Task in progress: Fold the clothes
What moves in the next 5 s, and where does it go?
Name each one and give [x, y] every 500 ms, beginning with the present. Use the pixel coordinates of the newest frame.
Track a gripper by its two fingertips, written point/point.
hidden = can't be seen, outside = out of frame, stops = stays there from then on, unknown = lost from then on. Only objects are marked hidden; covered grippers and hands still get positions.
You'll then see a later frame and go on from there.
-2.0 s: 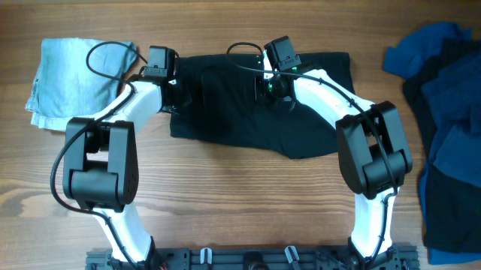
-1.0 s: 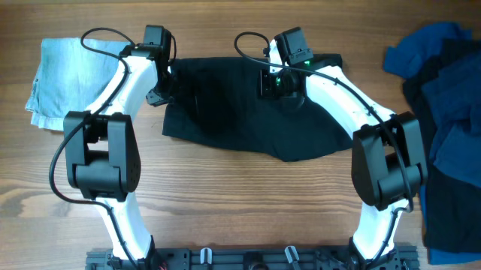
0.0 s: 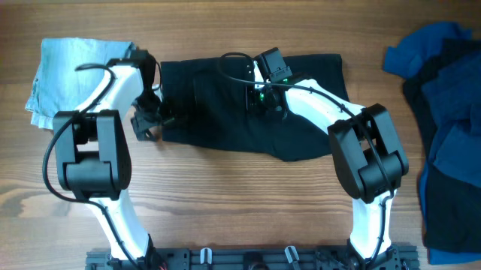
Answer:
black shorts: [257, 103] [256, 102] [254, 101] [247, 98] [243, 97] [252, 100] [253, 101] [253, 102] [257, 103] [259, 103] [269, 103]
robot's left gripper: [156, 140]/[187, 126] [173, 135]/[180, 130] [170, 110]/[170, 110] [165, 86]/[165, 86] [165, 89]/[165, 89] [181, 94]/[182, 93] [179, 103]/[179, 103] [179, 104]/[179, 104] [188, 107]/[188, 107] [187, 95]/[187, 95] [205, 94]/[205, 94]
robot's right gripper: [246, 105]/[247, 105] [246, 104]/[247, 104] [255, 95]/[255, 95] [240, 108]/[240, 108] [228, 123]/[228, 123] [235, 89]/[235, 89] [217, 102]/[217, 102] [218, 69]/[218, 69] [211, 81]/[212, 81] [243, 83]/[244, 83] [301, 102]/[301, 102]

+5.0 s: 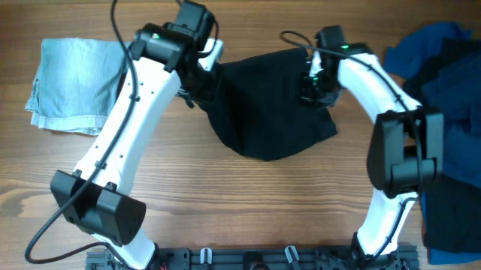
black shorts: [269, 103] [275, 103] [280, 103] [286, 104] [287, 105] [286, 107] [285, 107] [284, 107] [283, 107] [287, 108] [295, 111]
robot's left gripper: [205, 94]/[205, 94] [235, 93]/[235, 93] [266, 101]/[266, 101] [282, 103]/[282, 103] [299, 96]/[300, 97] [306, 96]/[308, 98] [233, 56]/[243, 57] [186, 56]/[205, 53] stops
robot's right gripper: [301, 102]/[301, 102] [340, 112]/[340, 112] [339, 111]/[340, 111] [339, 111]/[340, 111] [339, 111]/[339, 111] [339, 111]/[339, 111] [337, 90]/[346, 92] [322, 111]/[337, 113] [318, 108]/[331, 108] [327, 112]/[327, 112] [344, 119]/[344, 119]

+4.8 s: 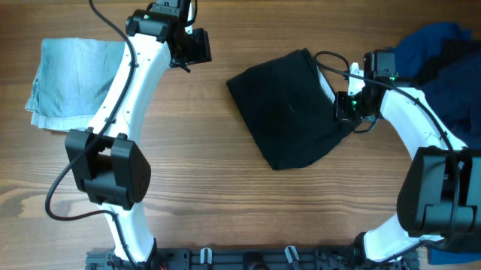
black shorts: [292, 110] [300, 112] [307, 114] [306, 114] [306, 114] [306, 114] [306, 114] [307, 116] [312, 124] [316, 129] [316, 129]
robot's left gripper: [185, 57]/[206, 53] [185, 55]/[207, 52] [226, 44]/[229, 44] [268, 75]/[268, 75] [249, 60]/[250, 60] [271, 77]/[272, 77] [265, 68]/[268, 69] [248, 75]/[253, 77] [245, 124]/[252, 124] [255, 100]/[266, 101] [292, 70]/[292, 70]
robot's right gripper: [338, 114]/[338, 114] [353, 120]/[355, 121] [346, 102]/[346, 103] [343, 131]/[344, 131] [350, 111]/[350, 111] [352, 131]/[352, 131] [359, 101]/[362, 102] [343, 117]/[346, 118] [340, 115]/[350, 119] [330, 109]/[361, 120] [330, 104]/[362, 116]

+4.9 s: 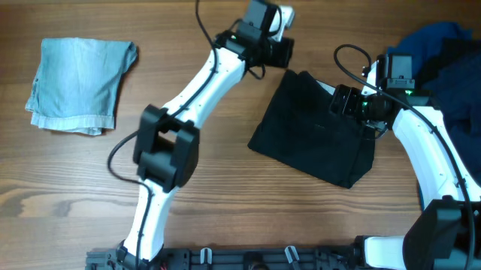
black shorts: [316, 129] [316, 129] [313, 126] [299, 115] [277, 100] [269, 94] [269, 94] [271, 100] [275, 109] stops
robot's left gripper: [292, 54]/[292, 54] [302, 83]/[302, 83] [300, 93]/[300, 93] [238, 78]/[238, 78] [217, 31]/[218, 31] [212, 59]/[212, 59] [219, 51]/[219, 51] [215, 78]/[215, 78] [206, 120]/[208, 119] [203, 52]/[235, 57] [241, 75]/[267, 88]

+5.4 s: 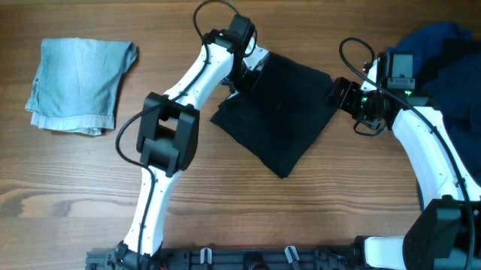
black shorts: [276, 110] [276, 110] [276, 110] [276, 110] [241, 83] [154, 59] [109, 57] [73, 57] [71, 67] stops
robot's left gripper: [238, 83]/[265, 96] [241, 92]/[258, 99] [246, 94]/[252, 96] [248, 93]/[248, 93] [218, 60]/[219, 60] [135, 40]/[136, 40] [65, 37]/[66, 37] [39, 45]/[41, 45] outside/[29, 59] [57, 64]/[57, 64] [87, 78]/[87, 77]

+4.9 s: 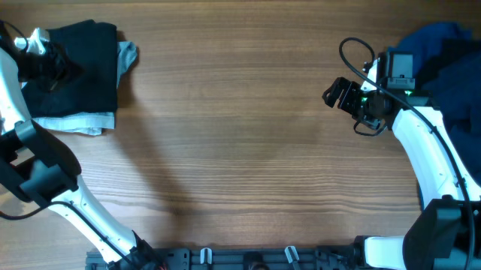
robot's left gripper: [86, 70]/[86, 70] [91, 96]/[92, 95] [40, 96]/[41, 91] [37, 110]/[37, 110] [37, 50]/[53, 22] [59, 50]/[77, 21] stops
robot's right gripper: [325, 96]/[355, 112] [325, 96]/[355, 112] [325, 96]/[355, 112] [325, 96]/[355, 112] [325, 96]/[355, 112] [325, 96]/[355, 112] [325, 96]/[355, 112] [333, 86]/[364, 101] [367, 122]/[408, 126] [353, 135]/[390, 132] [345, 135]/[382, 128]

